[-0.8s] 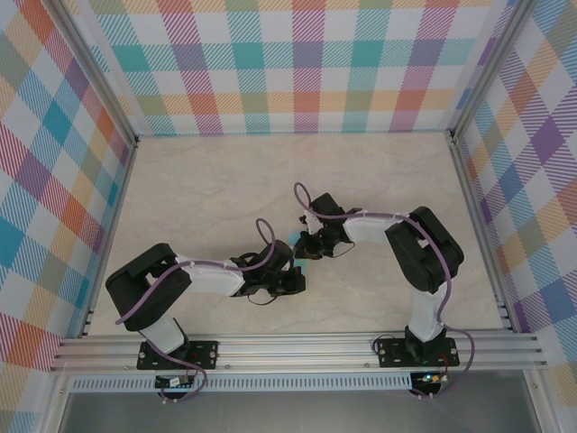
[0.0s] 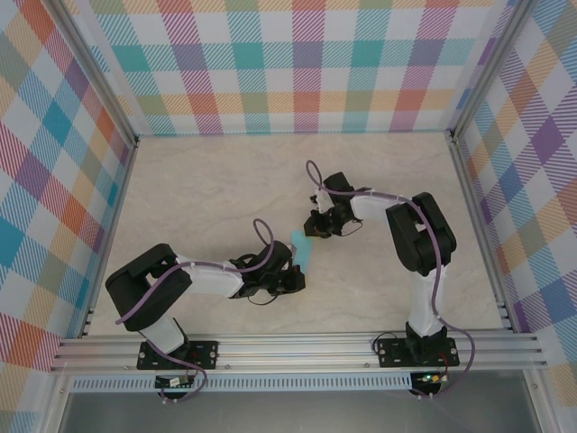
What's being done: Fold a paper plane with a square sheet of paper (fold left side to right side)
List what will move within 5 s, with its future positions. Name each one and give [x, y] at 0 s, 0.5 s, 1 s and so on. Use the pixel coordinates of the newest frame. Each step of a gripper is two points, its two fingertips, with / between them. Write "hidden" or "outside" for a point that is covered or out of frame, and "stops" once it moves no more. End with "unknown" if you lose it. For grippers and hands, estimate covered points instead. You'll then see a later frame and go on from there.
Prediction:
turquoise paper plane: [300, 254] [301, 253] [302, 253] [302, 254] [303, 255] [312, 258] [324, 260] [324, 260] [323, 260] [318, 260] [320, 208]
robot's left gripper: [304, 284]/[304, 284] [303, 285]/[303, 285] [298, 287]/[305, 286] [257, 240]/[272, 237] [228, 244]/[245, 239] [226, 244]/[243, 240] [226, 247]/[244, 242] [224, 248]/[247, 243] [223, 247]/[247, 242] [222, 247]/[247, 242] [215, 250]/[247, 245]
robot's right gripper: [306, 235]/[308, 235] [309, 228]/[310, 229] [314, 211]/[321, 212] [308, 216]/[331, 217] [303, 256]/[315, 256] [299, 247]/[299, 247] [330, 250]/[345, 251] [319, 269]/[335, 268] [317, 273]/[326, 272] [316, 271]/[322, 271] [320, 220]/[321, 220]

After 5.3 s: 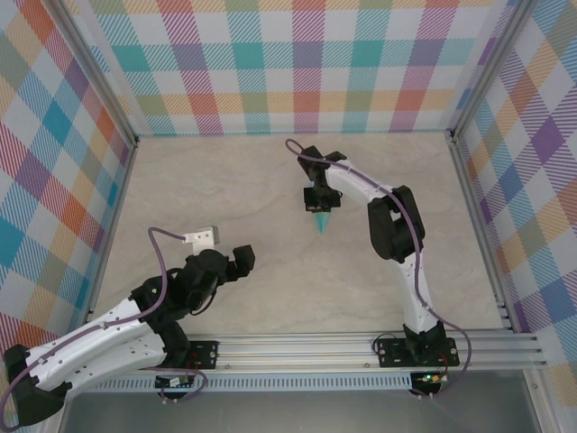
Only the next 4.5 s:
robot's left gripper: [215, 252]/[247, 248] [215, 255]/[248, 251] [216, 256]/[248, 252] [207, 253]/[241, 248] [172, 236]/[209, 224] [162, 235]/[195, 225] [178, 221]/[210, 217] [176, 217]/[207, 212] [182, 215]/[212, 211] [182, 215]/[212, 212]
robot's right gripper: [319, 211]/[320, 211] [316, 213]/[320, 213] [314, 212]/[320, 212] [311, 211]/[326, 209] [336, 202]/[370, 199] [381, 217]/[413, 219] [377, 209]/[407, 207] stops

